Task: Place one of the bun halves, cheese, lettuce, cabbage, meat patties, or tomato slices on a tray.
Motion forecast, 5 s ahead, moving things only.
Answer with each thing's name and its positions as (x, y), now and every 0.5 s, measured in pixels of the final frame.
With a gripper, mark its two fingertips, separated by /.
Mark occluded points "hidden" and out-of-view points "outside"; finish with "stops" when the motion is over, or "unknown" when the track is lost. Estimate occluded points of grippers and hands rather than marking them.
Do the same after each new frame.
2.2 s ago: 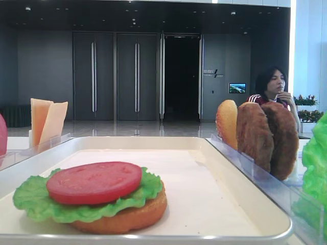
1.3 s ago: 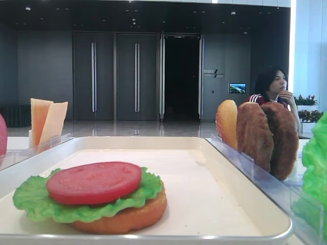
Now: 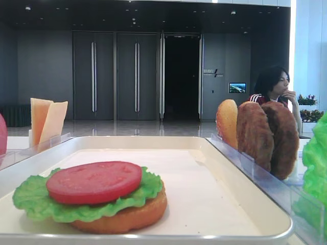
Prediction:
robot's right gripper: outside outside outside (302, 32)/outside (261, 57)/(299, 59) (224, 65)/(260, 67) (218, 94)/(254, 95) (217, 98)/(252, 98) (219, 98)/(254, 97) (220, 99)/(255, 99) (223, 113)/(257, 112)

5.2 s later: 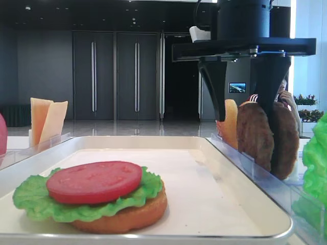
brown meat patty: (254, 139) (254, 139) (253, 140) (256, 135) (247, 113) (223, 68) (186, 49) (121, 41) (107, 67) (94, 93) (86, 116)
robot's right gripper: (222, 124)/(257, 122) (219, 124)/(253, 122) (230, 123)/(247, 122) (243, 123)/(255, 122) (240, 103)/(252, 102) (216, 46)/(228, 47) (179, 24)/(192, 26) outside (28, 5)/(46, 19) (67, 41)/(80, 55) (92, 83)/(104, 95)

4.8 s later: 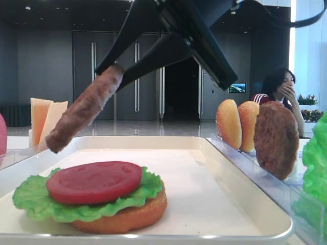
brown meat patty: (85, 109) (84, 127) (82, 136) (84, 137) (86, 139) (89, 141) (94, 146) (103, 158) (107, 166) stops
robot's right gripper: (89, 75)/(102, 87) (91, 97)/(102, 109) (88, 104)/(100, 116) (92, 109)/(104, 120) (95, 110)/(107, 121) (94, 109)/(109, 123) (87, 104)/(118, 131) (102, 121)/(139, 147) (133, 96)/(169, 116) (170, 42)/(203, 55) (240, 39)/(272, 45)

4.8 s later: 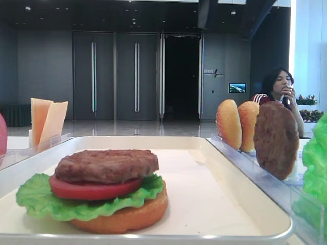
robot's right gripper: (201, 30)/(233, 40) (289, 45)/(321, 49) outside outside outside outside outside outside outside outside outside

